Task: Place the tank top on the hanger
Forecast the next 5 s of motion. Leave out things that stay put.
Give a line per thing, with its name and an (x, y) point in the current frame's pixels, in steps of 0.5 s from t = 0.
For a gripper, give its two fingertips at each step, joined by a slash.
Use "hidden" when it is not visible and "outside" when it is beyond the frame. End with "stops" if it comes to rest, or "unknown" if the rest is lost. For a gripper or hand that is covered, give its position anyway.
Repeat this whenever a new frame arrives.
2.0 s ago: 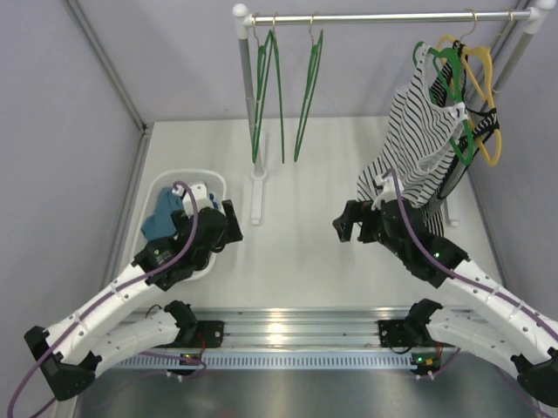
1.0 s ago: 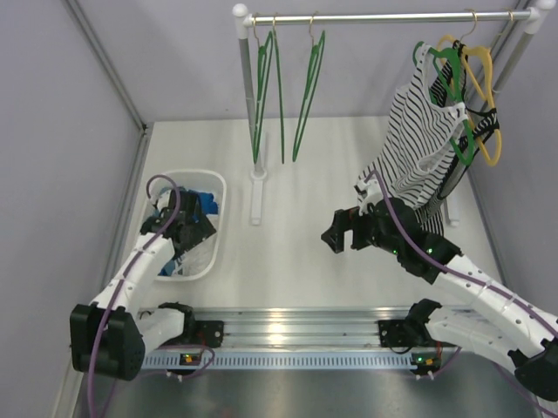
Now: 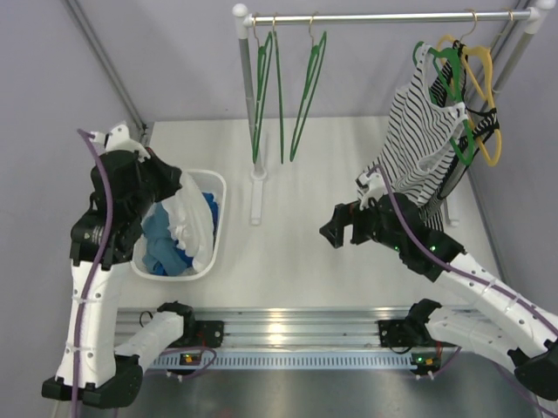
white tank top: (190, 219) (200, 210) (226, 231) (266, 253) (286, 264) (286, 264) (286, 264) (287, 263) (289, 259) stops
robot's left gripper: (178, 171)/(178, 171) (191, 150)/(191, 150) (239, 201)/(239, 201) (308, 234)/(308, 234) (295, 228)/(312, 229) (266, 268)/(282, 269) (262, 275)/(279, 277) (270, 275)/(270, 275) (272, 258)/(272, 258) (274, 246)/(274, 246) (269, 243)/(269, 243)
robot's right gripper: (321, 229)/(347, 219) (320, 221)/(347, 210) (322, 220)/(348, 209) (327, 228)/(352, 219) (326, 244)/(348, 238) (305, 274)/(319, 269) (300, 276)/(317, 272) (307, 273)/(313, 272) (317, 267)/(318, 267) (310, 272)/(327, 270) (326, 264)/(326, 264)

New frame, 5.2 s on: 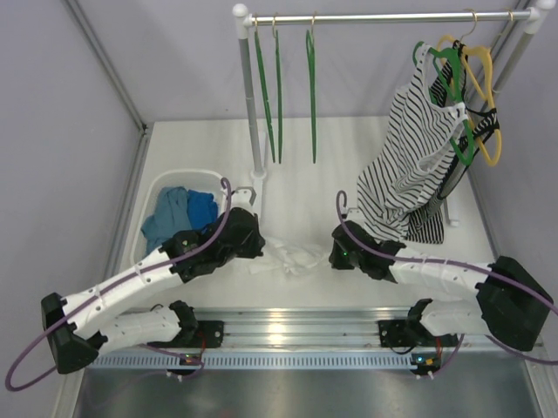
white tank top: (288, 256) (284, 260) (282, 260) (279, 258) (278, 252) (288, 240) (308, 227) (314, 240) (310, 253) stops
robot's left gripper: (263, 242)/(263, 242) (265, 242)/(265, 242) (268, 243)/(268, 243) (268, 239)/(268, 239) (265, 233)/(265, 233) (247, 225)/(247, 225) (254, 231)/(254, 231) (264, 244)/(264, 244) (251, 248)/(262, 246) (260, 251)/(272, 253) (270, 264)/(282, 265)
robot's right gripper: (331, 258)/(331, 258) (321, 261)/(329, 260) (313, 270)/(327, 268) (314, 266)/(322, 265) (326, 257)/(326, 257) (362, 217)/(362, 217) (376, 183)/(376, 183) (357, 193)/(358, 193) (339, 222)/(347, 221) (345, 219)/(353, 219) (346, 232)/(353, 231)

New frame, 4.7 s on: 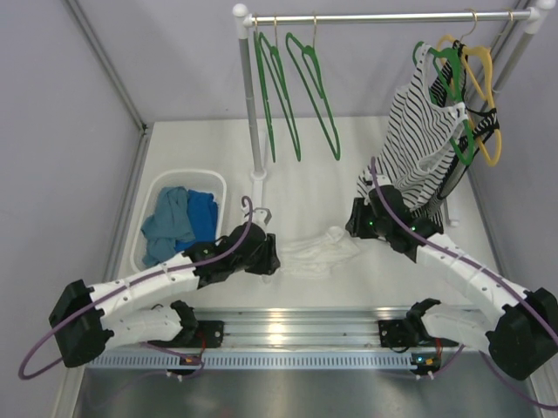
white tank top: (311, 253) (311, 253) (310, 254) (309, 254) (308, 252) (310, 235) (297, 208) (305, 225) (307, 238) stops
robot's left gripper: (267, 262)/(278, 264) (271, 263)/(283, 263) (281, 254)/(283, 254) (282, 252)/(282, 252) (279, 247)/(279, 247) (261, 214)/(261, 214) (246, 170)/(246, 170) (262, 220)/(262, 220) (272, 259)/(272, 259) (262, 257)/(271, 256) (255, 239)/(268, 238)
robot's right gripper: (347, 226)/(354, 226) (345, 235)/(352, 235) (338, 241)/(345, 241) (332, 245)/(339, 244) (339, 240)/(339, 240) (354, 193)/(355, 193) (366, 149)/(366, 149) (360, 212)/(360, 212) (355, 254)/(355, 254) (350, 254)/(355, 254) (347, 249)/(363, 247)

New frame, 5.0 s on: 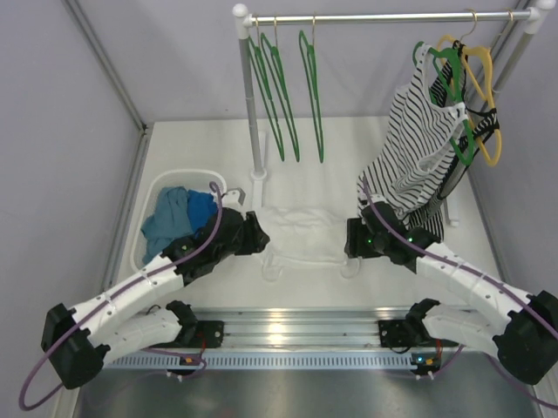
green hanger: (314, 91) (314, 91) (314, 91) (314, 90) (314, 89) (316, 91) (324, 77) (334, 102) (342, 156) (350, 209) (348, 241)
robot's left gripper: (255, 239)/(268, 238) (250, 220)/(263, 219) (249, 223)/(262, 223) (249, 223)/(262, 222) (247, 224)/(261, 224) (247, 227)/(260, 227) (246, 229)/(259, 229) (248, 239)/(260, 238) (255, 280)/(267, 280) (262, 276)/(270, 275) (257, 266)/(257, 266)
robot's right gripper: (347, 249)/(363, 247) (349, 192)/(368, 190) (343, 73)/(366, 72) (308, 92)/(330, 87) (307, 99)/(322, 95) (319, 96)/(321, 96) (327, 86)/(327, 86) (343, 98)/(344, 98) (364, 184)/(365, 184) (364, 230)/(365, 230) (359, 249)/(360, 249)

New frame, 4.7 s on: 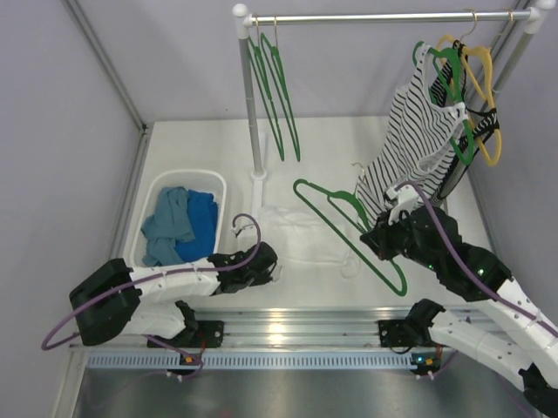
green hanger: (352, 229) (345, 251) (338, 263) (330, 262) (322, 261) (317, 268) (312, 270) (311, 269) (310, 269) stops
robot's left gripper: (265, 274)/(268, 273) (252, 258)/(252, 258) (249, 256)/(249, 256) (256, 251)/(256, 251) (268, 245)/(268, 245) (268, 242)/(268, 242) (266, 242)/(268, 243) (267, 239)/(279, 243) (290, 230)/(303, 237) (297, 234)/(310, 241) (305, 238)/(306, 238)
robot's right gripper: (362, 236)/(362, 235) (357, 259)/(358, 258) (351, 270)/(352, 270) (340, 269)/(341, 269) (333, 266)/(333, 266) (327, 272)/(328, 271) (323, 274)/(323, 274) (321, 273)/(321, 272) stops

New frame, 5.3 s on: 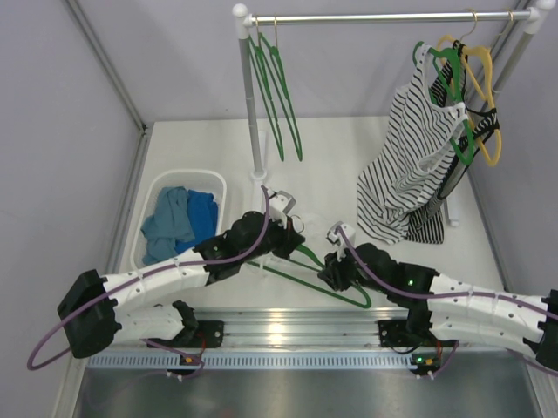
green hanger: (303, 269) (300, 273) (299, 274) (298, 272) (292, 263) (286, 255) (283, 249) (283, 248) (285, 245) (290, 237) (289, 225)
robot's left gripper: (304, 238)/(304, 238) (302, 244)/(302, 244) (302, 244)/(302, 244) (302, 243)/(302, 243) (295, 234)/(295, 234) (287, 226)/(287, 226) (284, 222)/(284, 222) (284, 222)/(284, 222) (286, 221)/(286, 221) (292, 211)/(292, 211) (289, 198)/(289, 198)
robot's right gripper: (318, 273)/(324, 268) (334, 253)/(346, 250) (350, 267)/(357, 266) (346, 275)/(353, 274) (350, 272)/(351, 272) (355, 272)/(355, 272) (357, 273)/(357, 273) (360, 272)/(360, 272) (353, 259)/(353, 259) (349, 241)/(349, 241) (352, 217)/(353, 217)

